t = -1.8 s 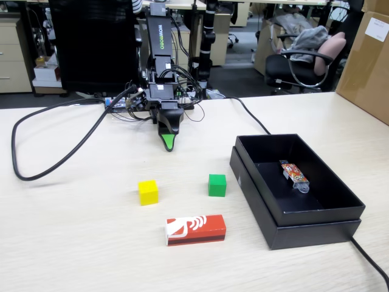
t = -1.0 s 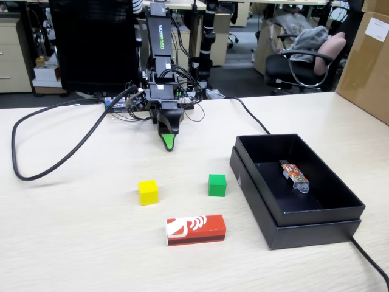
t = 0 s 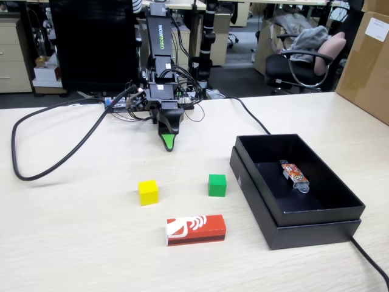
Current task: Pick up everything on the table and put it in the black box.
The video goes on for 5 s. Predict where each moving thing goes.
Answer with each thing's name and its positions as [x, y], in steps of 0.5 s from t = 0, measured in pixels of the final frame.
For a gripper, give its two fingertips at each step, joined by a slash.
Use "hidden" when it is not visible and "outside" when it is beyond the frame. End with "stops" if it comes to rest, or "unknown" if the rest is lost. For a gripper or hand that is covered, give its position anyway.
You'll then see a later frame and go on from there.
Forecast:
green cube: [217, 186] [217, 186] [217, 186] [217, 186] [217, 186] [217, 186] [217, 186] [217, 181] [218, 143] [245, 102] [266, 129]
black robot gripper: [170, 150]/[176, 133] [171, 149]/[179, 134] [181, 141]/[190, 129] [203, 141]/[215, 137] [217, 165]/[232, 173] [217, 173]/[224, 183] [215, 181]/[221, 192] [215, 182]/[219, 192] [218, 146]/[222, 154] [249, 108]/[257, 109] [268, 135]/[277, 137]

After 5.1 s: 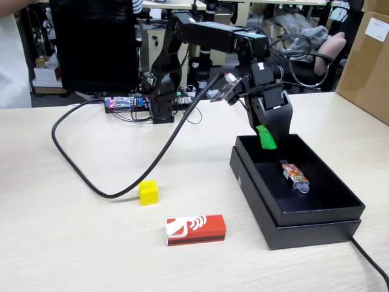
green cube: [269, 137] [269, 174] [279, 195] [282, 198] stops
yellow cube: [148, 193] [148, 193] [148, 193] [148, 193] [148, 193] [148, 193] [148, 193] [148, 190] [176, 162] [235, 131] [266, 146]
black robot gripper: [270, 144]/[280, 146] [262, 161]/[280, 166] [271, 137]/[291, 137] [234, 137]/[256, 131] [182, 152]/[194, 156] [154, 171]/[157, 182] [148, 186]/[148, 199] [146, 190]/[145, 203] [174, 166]/[176, 175] [231, 136]/[240, 141] [261, 149]/[273, 154]

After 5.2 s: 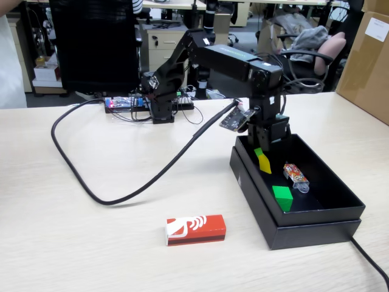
yellow cube: [269, 163] [275, 181] stops
red and white carton: [196, 230] [196, 230] [196, 230] [196, 230] [196, 230] [195, 227] [201, 197] [235, 143] [274, 129] [280, 155] [281, 157]
black robot gripper: [264, 164]/[275, 170] [268, 150]/[292, 150] [212, 146]/[226, 145] [185, 186]/[195, 197] [181, 216]/[190, 234] [183, 223]/[189, 238] [189, 197]/[194, 210] [222, 145]/[229, 153] [260, 133]/[273, 139] [270, 158]/[284, 164] [247, 163]/[264, 170]

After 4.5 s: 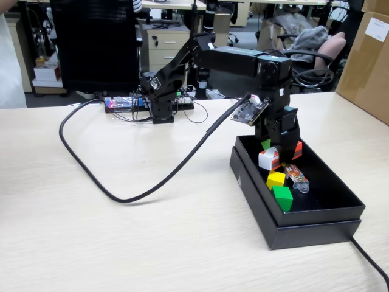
black robot gripper: [270, 158]/[284, 164] [247, 163]/[264, 170] [225, 169]/[244, 175] [205, 174]/[226, 179] [197, 172]/[216, 173] [189, 170]/[207, 167] [183, 168]/[199, 161] [180, 166]/[195, 155] [178, 165]/[192, 149] [178, 163]/[190, 144] [177, 162]/[189, 144]

